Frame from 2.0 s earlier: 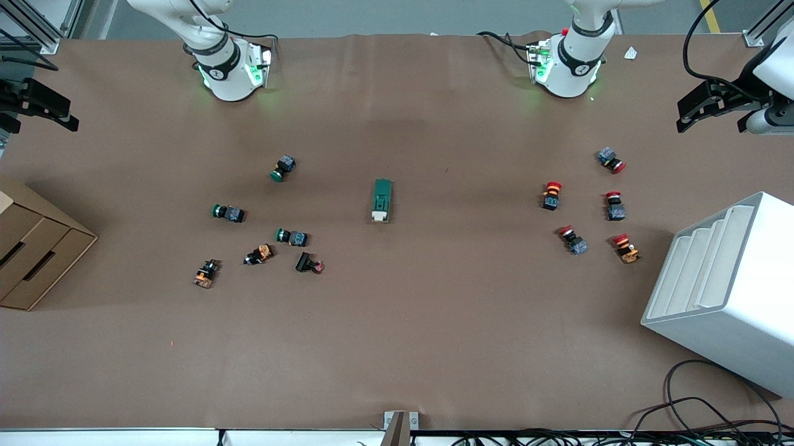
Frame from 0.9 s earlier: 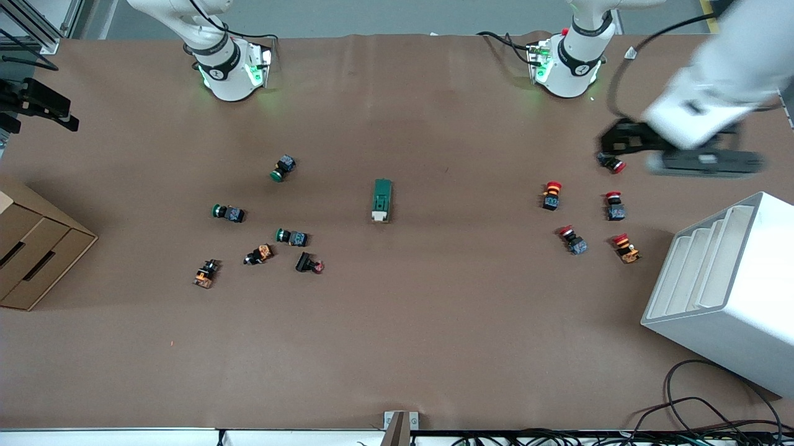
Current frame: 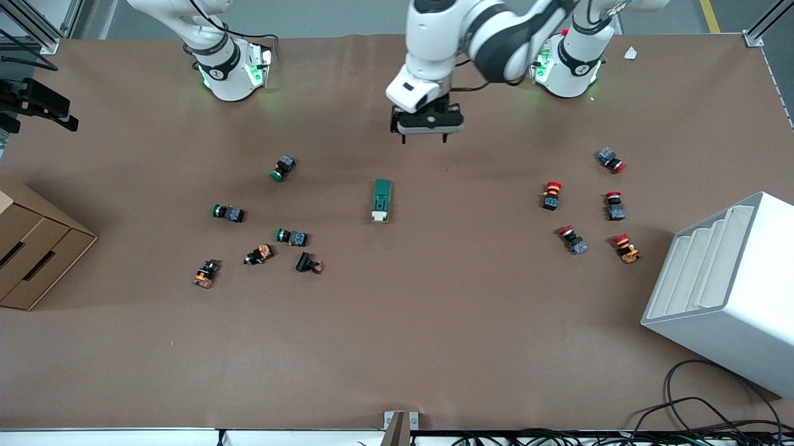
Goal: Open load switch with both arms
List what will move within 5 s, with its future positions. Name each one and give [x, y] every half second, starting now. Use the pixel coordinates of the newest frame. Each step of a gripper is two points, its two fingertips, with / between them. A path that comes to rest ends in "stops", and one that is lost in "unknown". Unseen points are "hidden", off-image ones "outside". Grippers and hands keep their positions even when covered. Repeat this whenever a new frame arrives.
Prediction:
robot's left gripper: [404, 141]/[442, 140] [381, 136]/[413, 132] [371, 147]/[402, 146] [371, 165]/[402, 165] [370, 166]/[400, 167] [370, 178]/[400, 180] stops
robot's right gripper: [22, 129]/[76, 127] [25, 135]/[79, 133] [43, 180]/[91, 181] [75, 200]/[117, 206] [211, 199]/[243, 225] [291, 202]/[307, 236] [342, 209]/[349, 243] [363, 201]/[368, 234] [371, 194]/[378, 226] [375, 189]/[382, 220] [371, 188]/[378, 218]

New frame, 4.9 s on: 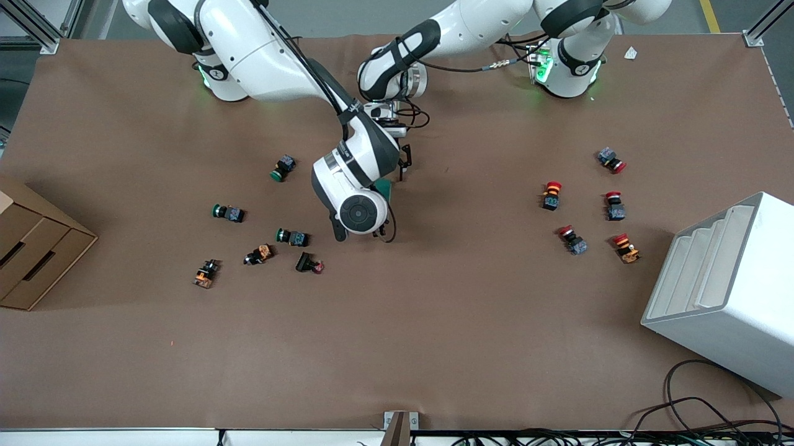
robot's right gripper: [372, 189]/[379, 219] [368, 178]/[376, 209] [368, 164]/[377, 195] [370, 160]/[380, 190] [372, 156]/[382, 186] [371, 155]/[380, 185] [371, 155]/[381, 185] [367, 160]/[377, 190] [333, 192]/[355, 220] [233, 228]/[271, 242] [99, 240]/[143, 244]

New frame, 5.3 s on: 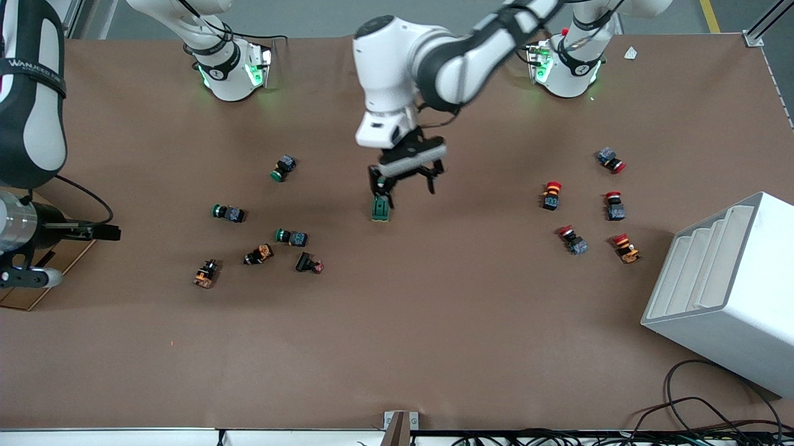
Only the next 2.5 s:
robot's left gripper: [393, 208]/[431, 194] [475, 249]/[515, 228] [554, 223]/[601, 207] [662, 156]/[718, 147] [673, 122]/[727, 121] [663, 123]/[717, 123]
robot's right gripper: [70, 232]/[117, 235] [50, 225]/[99, 228] [47, 201]/[96, 204] [23, 164]/[75, 168] [3, 141]/[57, 144] [16, 145]/[68, 147]

